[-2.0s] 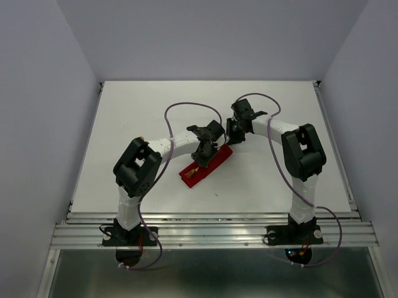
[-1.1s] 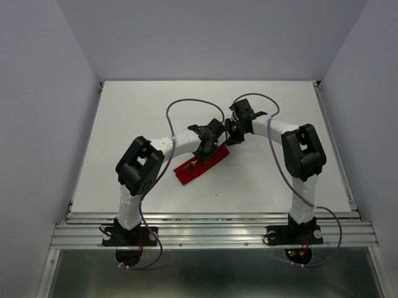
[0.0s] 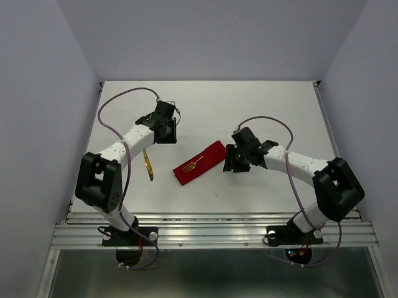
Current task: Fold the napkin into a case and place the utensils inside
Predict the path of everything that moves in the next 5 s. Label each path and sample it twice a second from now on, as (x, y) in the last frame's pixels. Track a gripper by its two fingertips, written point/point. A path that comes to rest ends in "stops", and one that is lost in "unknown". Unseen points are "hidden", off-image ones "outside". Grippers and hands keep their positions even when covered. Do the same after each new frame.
robot's left gripper: (169, 141)/(174, 141) (168, 160)/(171, 159) (178, 168)/(181, 167) (185, 152)/(192, 152) (195, 154)/(200, 156) (196, 159)/(198, 160) (197, 158)/(197, 158) (196, 158)/(196, 158) (198, 155)/(198, 155) (194, 155)/(200, 158) (187, 141)/(198, 144)
robot's right gripper: (225, 169)/(234, 170) (222, 168)/(226, 168) (217, 158)/(221, 158) (229, 157)/(234, 157) (231, 161)/(236, 162) stops

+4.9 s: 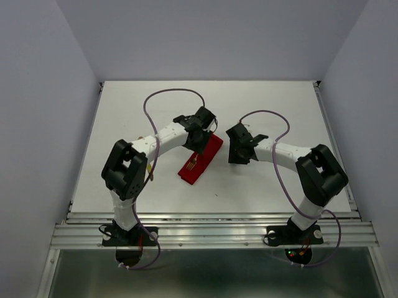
gold knife: (146, 159) (146, 159) (146, 159) (147, 159) (150, 158) (170, 161) (189, 165) (188, 172) (188, 176) (187, 178) (189, 176)
robot's left gripper: (190, 148)/(199, 153) (149, 143)/(162, 140) (137, 159)/(148, 155) (146, 156)/(147, 156) (150, 155)/(151, 155) (175, 148)/(176, 148) (190, 161)/(191, 161) (190, 169)/(191, 170) (190, 173)/(191, 173) (188, 174)/(190, 175) (190, 176)/(191, 177)
robot's right gripper: (231, 161)/(236, 161) (231, 158)/(239, 159) (232, 157)/(240, 158) (233, 159)/(241, 160) (234, 160)/(242, 161) (233, 159)/(242, 160) (234, 150)/(240, 151) (226, 135)/(229, 135) (221, 135)/(224, 136) stops

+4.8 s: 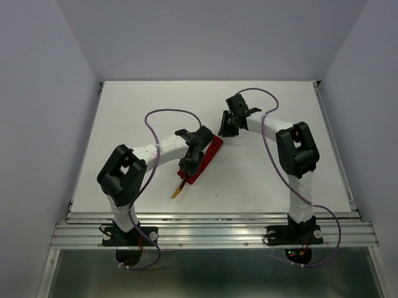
gold knife: (187, 178) (192, 172) (195, 168) (196, 167) (197, 166) (197, 167) (196, 167) (195, 167) (195, 168) (197, 165) (199, 162)
robot's left gripper: (188, 175)/(190, 175) (195, 169)/(196, 170) (198, 165)/(199, 166) (200, 163)/(201, 163) (200, 161)/(203, 163) (201, 158)/(205, 160) (194, 168)/(198, 170) (194, 166)/(199, 169) (195, 167)/(198, 169) (197, 165)/(199, 166) (200, 163)/(202, 164)

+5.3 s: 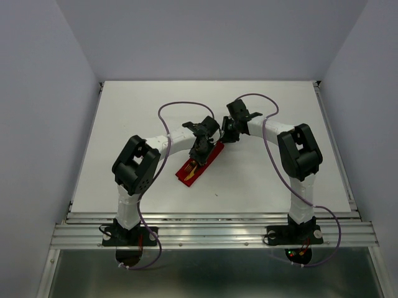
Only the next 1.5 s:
robot's left gripper: (200, 163)/(203, 165) (199, 162)/(204, 165) (198, 158)/(205, 162) (192, 136)/(200, 139)
robot's right gripper: (218, 141)/(221, 142) (217, 140)/(222, 142) (226, 124)/(236, 127) (254, 114)/(274, 121)

